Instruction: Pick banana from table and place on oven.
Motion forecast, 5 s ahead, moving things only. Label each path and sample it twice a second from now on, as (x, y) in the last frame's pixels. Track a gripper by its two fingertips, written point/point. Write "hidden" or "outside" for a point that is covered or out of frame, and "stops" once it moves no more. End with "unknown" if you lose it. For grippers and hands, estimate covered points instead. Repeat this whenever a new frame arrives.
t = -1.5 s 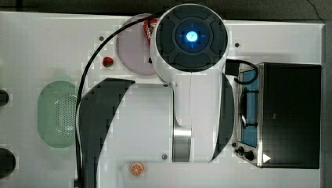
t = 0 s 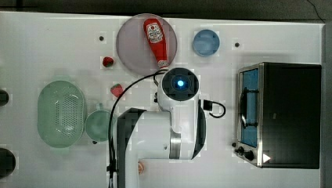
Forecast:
gripper: (180, 125)/(164, 105) (175, 115)/(161, 97) (168, 119)/(156, 102) (163, 117)/(156, 107) (165, 115)/(161, 109) (168, 97)/(163, 88) (209, 89)/(204, 77) (274, 113)/(269, 102) (322, 138)/(315, 129) (316, 131)/(295, 112) (317, 132)/(290, 112)

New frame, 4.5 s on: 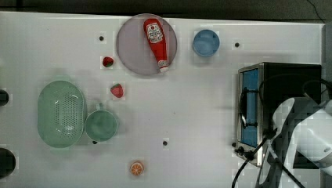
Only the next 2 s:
gripper: (316, 131)/(296, 112) (318, 131)/(291, 111) (284, 110)/(254, 82) (179, 104)/(155, 76) (181, 116)/(160, 88)

